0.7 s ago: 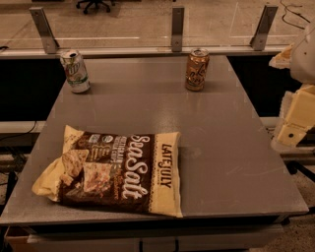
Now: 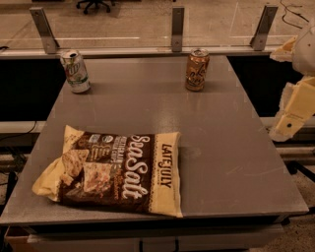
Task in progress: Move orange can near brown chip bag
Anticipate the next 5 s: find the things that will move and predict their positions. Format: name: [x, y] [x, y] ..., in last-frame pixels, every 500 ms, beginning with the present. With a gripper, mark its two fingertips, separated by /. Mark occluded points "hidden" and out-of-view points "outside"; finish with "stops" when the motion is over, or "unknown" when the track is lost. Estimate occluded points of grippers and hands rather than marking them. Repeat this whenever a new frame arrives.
orange soda can: [197, 70] [197, 70] [197, 70] [197, 70] [197, 70] [197, 70] [197, 70] [197, 67] [199, 60] [197, 62] [189, 69]
robot gripper: [275, 137]/[272, 56] [250, 118]/[257, 49] [225, 99]/[242, 43] [205, 84]/[231, 40] [195, 79]/[222, 44] [188, 76]/[209, 49] [185, 73]/[200, 53] [187, 69]/[196, 53] [190, 62]/[198, 45] [187, 64]/[195, 48] [179, 72]/[188, 54]

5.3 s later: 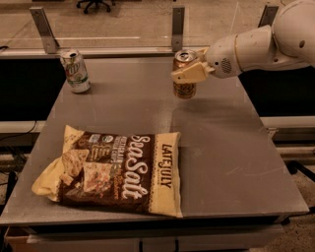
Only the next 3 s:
orange soda can: [185, 74] [178, 87] [171, 101] [168, 109] [166, 112] stops
robot gripper: [174, 77]/[183, 59] [168, 90]/[176, 71] [161, 103]/[170, 84] [158, 115]/[168, 91] [157, 129]/[170, 92] [182, 119]/[193, 77] [206, 109]/[217, 61]

